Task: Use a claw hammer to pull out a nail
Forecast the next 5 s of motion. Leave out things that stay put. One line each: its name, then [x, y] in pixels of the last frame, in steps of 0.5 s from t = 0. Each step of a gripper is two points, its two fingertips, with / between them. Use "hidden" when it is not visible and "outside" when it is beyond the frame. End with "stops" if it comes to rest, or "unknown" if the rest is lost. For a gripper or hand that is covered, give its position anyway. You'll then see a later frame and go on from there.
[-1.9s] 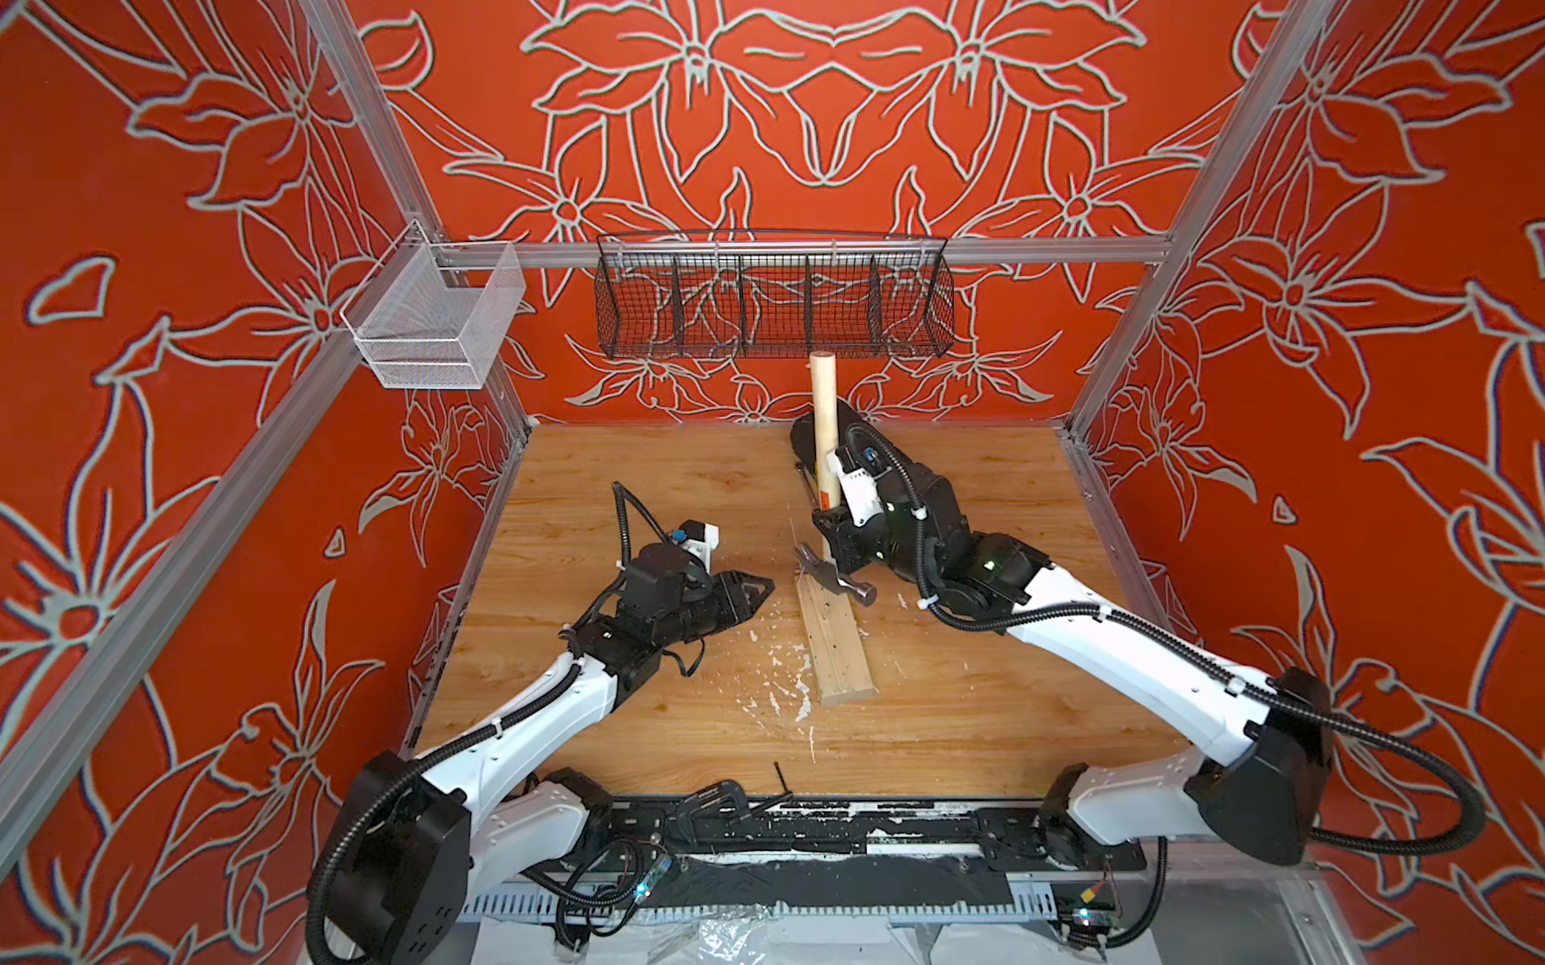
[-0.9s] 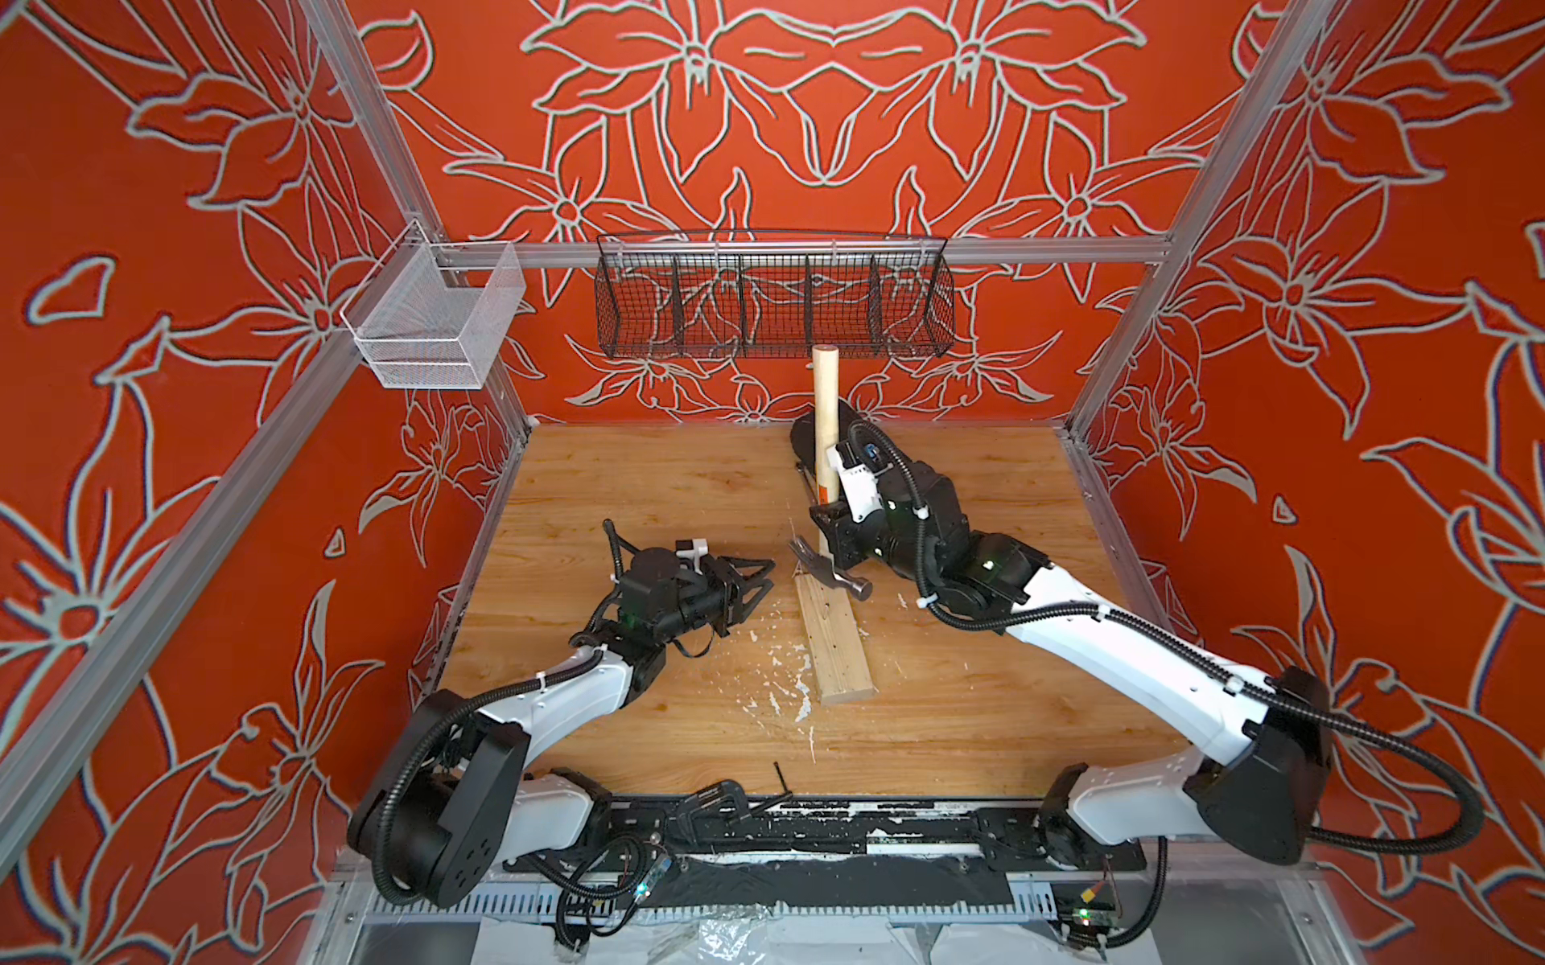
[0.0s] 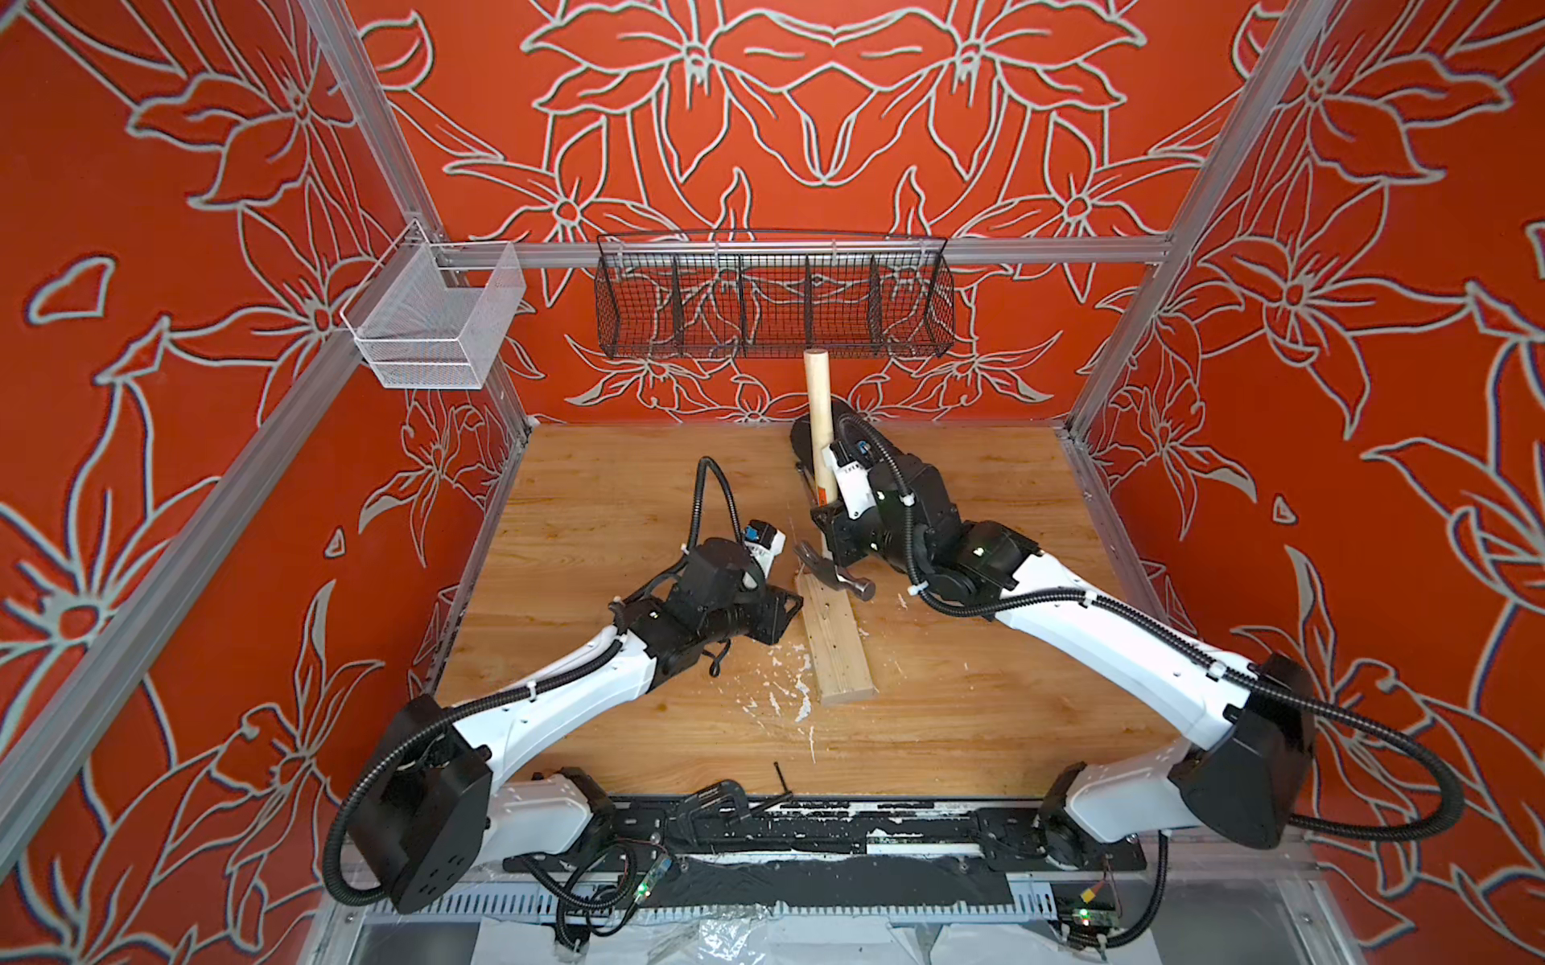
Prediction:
thin metal nail: [802, 550] [799, 557] [797, 562] [794, 565] [794, 567] [794, 569] [792, 574] [772, 586] [734, 591] [722, 600] [715, 606]
robot's left gripper: [783, 595]/[799, 601] [772, 589]/[788, 599] [784, 589]/[800, 601] [787, 580]/[803, 591] [789, 583]/[800, 591] [794, 586]/[796, 588] [795, 581]/[795, 582] [774, 565]/[774, 566] [730, 571]/[731, 571] [716, 593]/[717, 593] [716, 602]/[717, 602]

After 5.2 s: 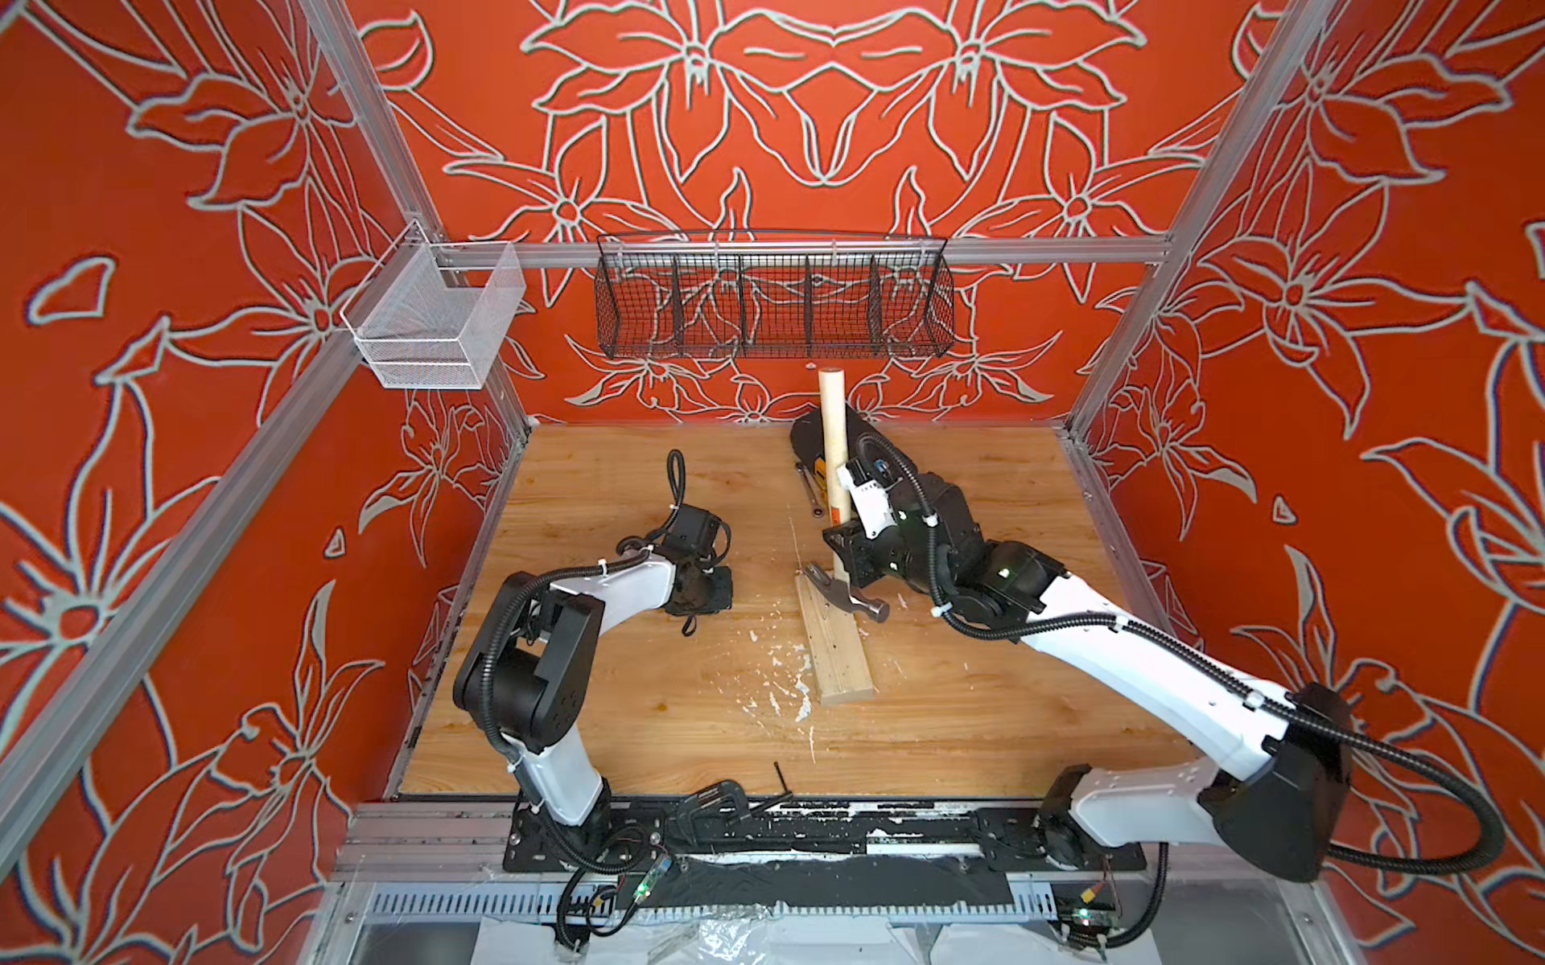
claw hammer with wooden handle: [840, 502] [842, 504] [853, 525] [860, 551] [857, 561] [849, 559] [842, 555] [835, 554] [835, 555] [841, 557] [849, 560]
robot's left gripper: [715, 601]/[719, 600] [712, 600]/[723, 599] [718, 583]/[730, 582] [764, 585]/[779, 583] [788, 595]/[805, 593] stops
robot's right gripper: [824, 531]/[835, 526] [826, 531]/[837, 526] [838, 543]/[848, 538] [850, 578]/[861, 574] [847, 584]/[857, 579] stops

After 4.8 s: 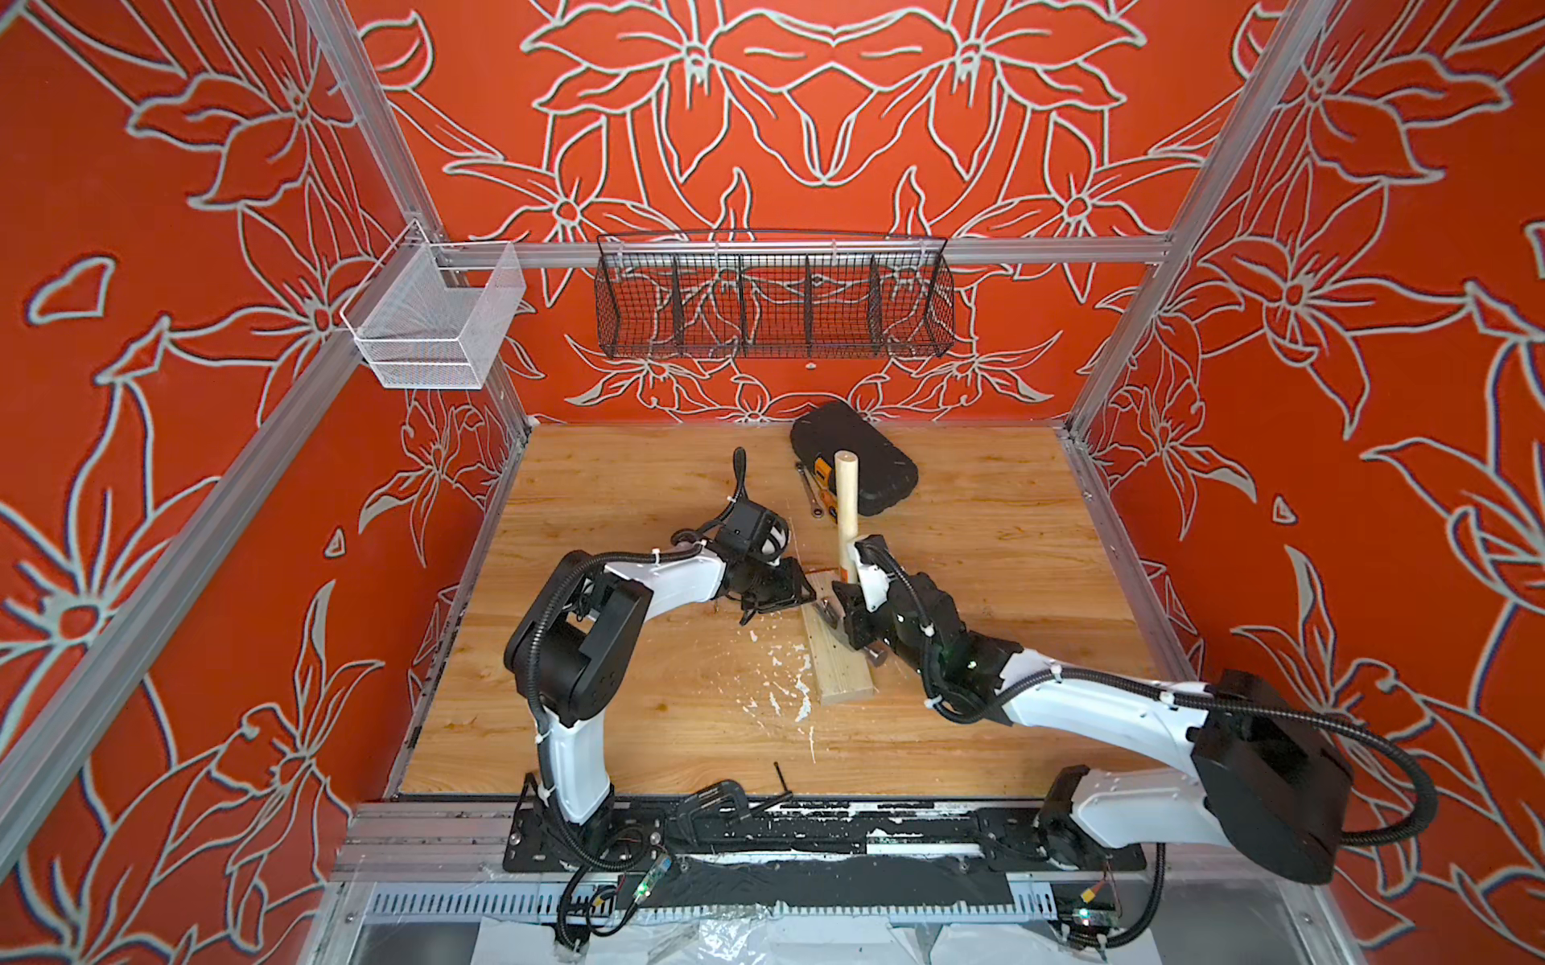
claw hammer with wooden handle: [847, 560] [851, 560] [850, 560] [852, 560] [857, 560] [864, 557] [873, 554] [879, 549] [879, 537] [869, 527] [864, 526]
thin metal nail: [816, 596] [816, 596] [816, 596] [816, 596] [816, 593] [816, 589] [821, 583] [833, 580] [838, 574] [830, 576] [823, 577]
robot's right gripper: [834, 580]/[844, 575] [835, 580]/[846, 575] [834, 577]/[844, 572] [835, 577]/[845, 572] [837, 576]/[848, 571] [839, 571]/[850, 566] [847, 570]/[858, 565] [857, 565]/[869, 559] [857, 549]/[869, 543] [848, 548]/[860, 541] [842, 552]/[853, 545]

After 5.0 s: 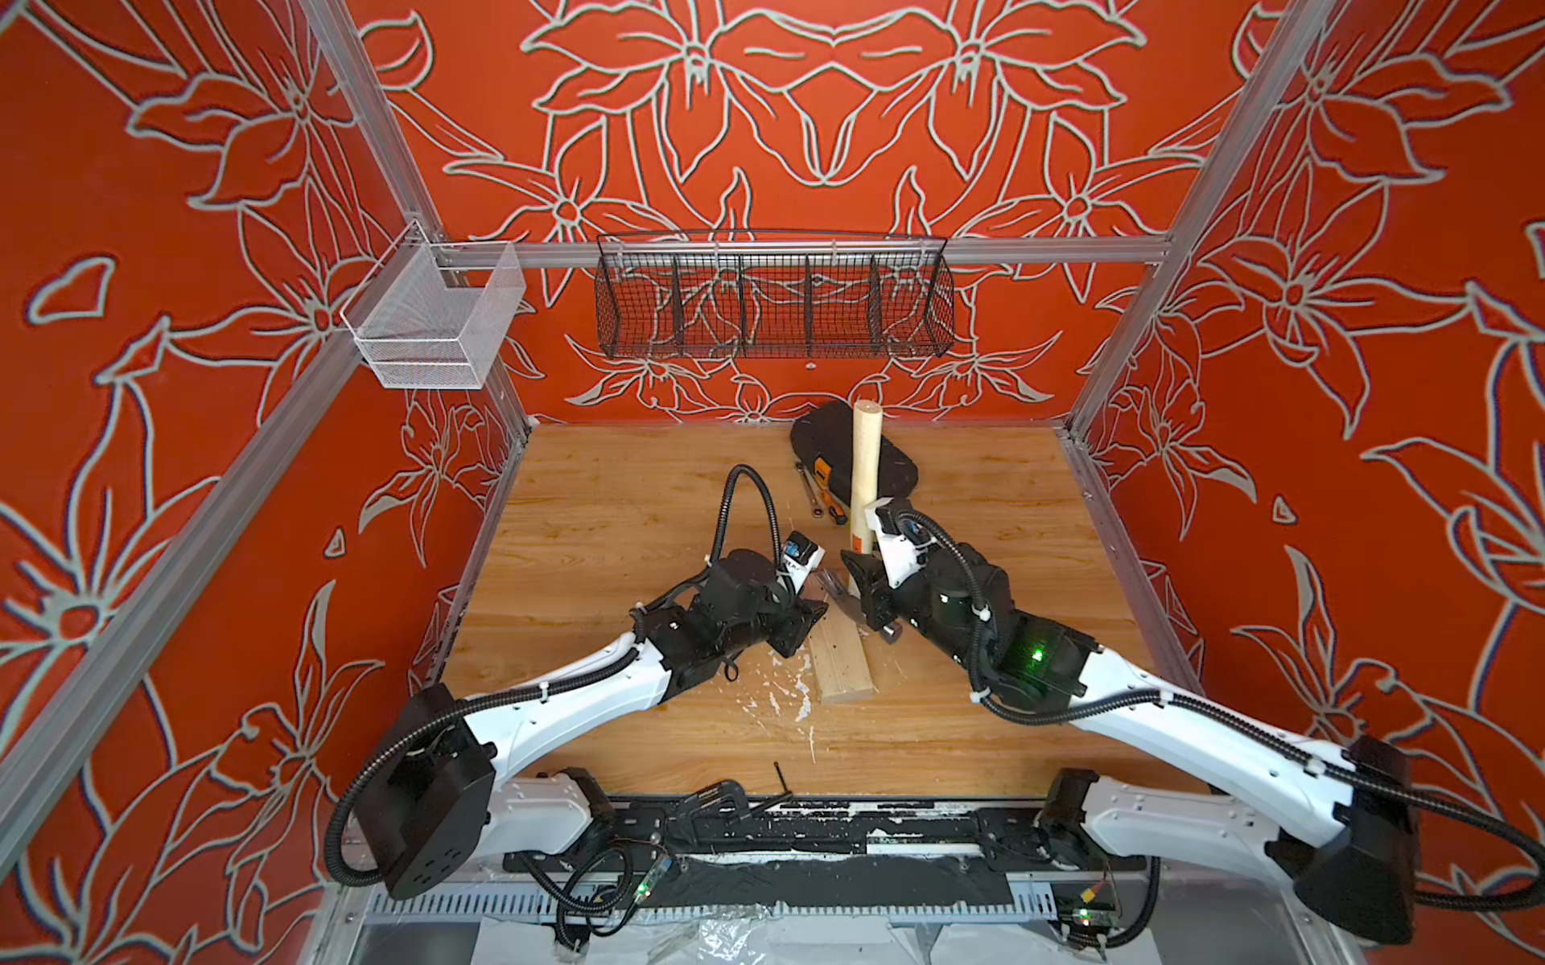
claw hammer with wooden handle: [864, 526] [861, 522] [859, 516] [859, 516] [862, 516] [864, 516] [863, 518] [864, 522] [874, 525] [892, 527] [897, 530]
thin metal nail: [823, 577] [822, 577] [820, 577] [818, 577] [818, 577] [821, 579] [813, 587] [787, 585] [750, 582] [719, 596] [703, 603]
robot's left gripper: [806, 592]/[827, 609] [811, 588]/[831, 605] [810, 591]/[830, 608] [812, 591]/[827, 604] [815, 594]/[823, 601] [820, 593]/[821, 593] [816, 588]/[816, 588] [791, 570]/[792, 570] [740, 561]/[741, 561] [713, 579]/[714, 579] [693, 600]/[694, 600]
robot's right gripper: [842, 552]/[853, 545] [839, 552]/[850, 545] [836, 545]/[847, 538] [834, 546]/[845, 540] [836, 547]/[847, 540] [839, 546]/[850, 539] [838, 548]/[849, 541] [842, 548]/[853, 542] [853, 550]/[865, 545] [883, 547]/[895, 544] [875, 552]/[886, 548]

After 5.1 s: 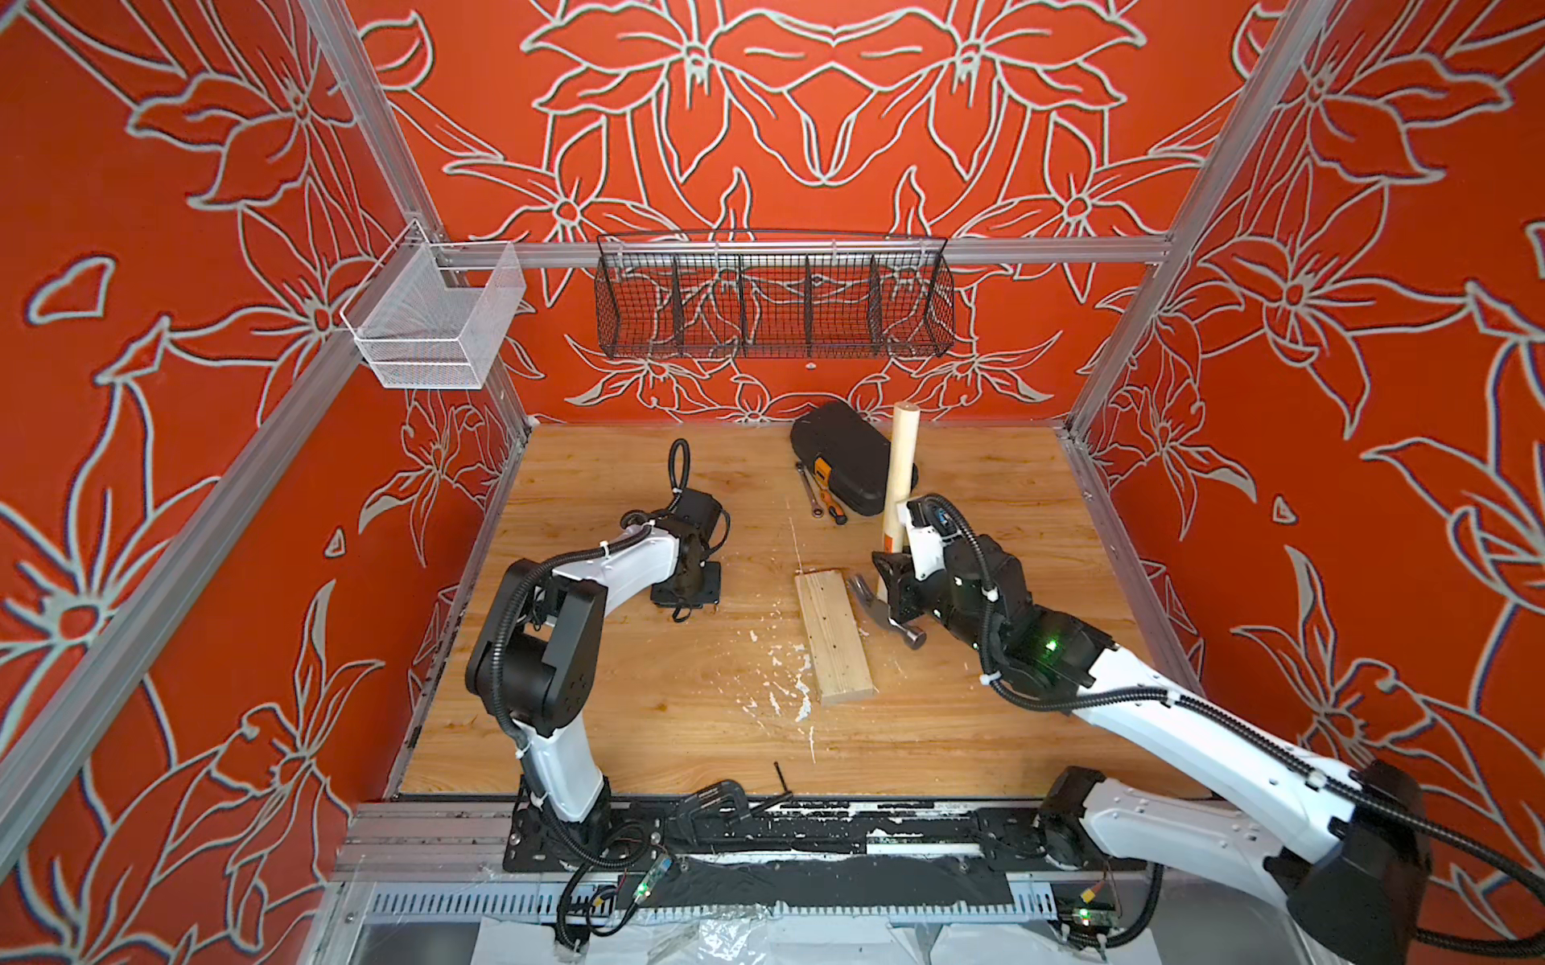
claw hammer with wooden handle: [896, 531] [894, 533] [879, 540] [855, 551] [834, 562] [823, 569] [819, 571] [819, 571] [820, 568] [817, 564] [811, 560]
robot's left gripper: [693, 600]/[695, 600] [693, 601]/[700, 601] [697, 567]/[724, 565] [726, 524]/[762, 526] [772, 508]/[806, 517] [802, 501]/[836, 514] [800, 498]/[836, 508] [814, 504]/[842, 511] [823, 501]/[832, 503] [817, 494]/[829, 498] [812, 494]/[824, 498]
robot's right gripper: [873, 553]/[885, 549] [871, 555]/[883, 551] [857, 563]/[867, 559] [830, 579]/[839, 573] [810, 595]/[818, 589] [801, 604]/[808, 599] [800, 600]/[808, 594] [801, 600]/[809, 593] [803, 597]/[811, 591] [799, 590]/[807, 583] [790, 578]/[804, 566]

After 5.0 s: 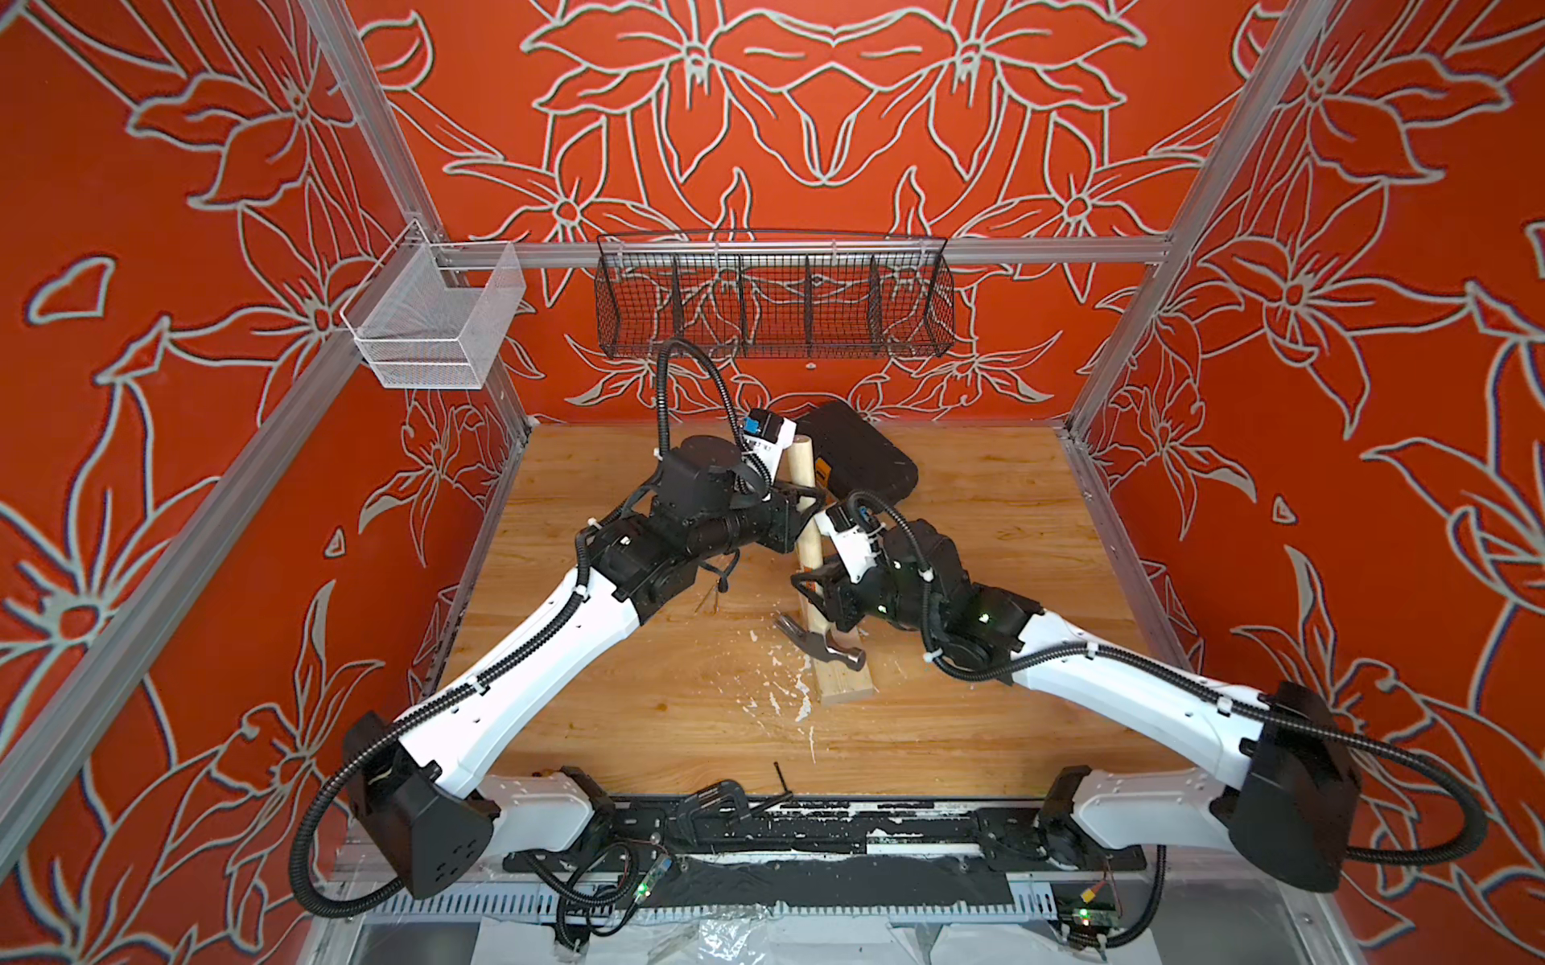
claw hammer with wooden handle: [811, 560] [802, 562] [783, 577] [765, 589] [746, 603] stops
robot's left gripper: [812, 494]/[824, 498] [799, 497]/[812, 502] [781, 522]/[794, 527] [764, 535]/[777, 541] [741, 552]/[755, 557] [728, 558]/[742, 562] [745, 535]/[759, 537] [752, 513]/[766, 514] [749, 511]/[761, 511] [744, 530]/[756, 530] [742, 537]/[754, 537]
robot's right gripper: [790, 578]/[804, 566] [781, 576]/[801, 559] [773, 579]/[795, 559] [784, 581]/[807, 560] [814, 584]/[840, 565] [844, 568]/[872, 554] [854, 562]/[884, 550] stops

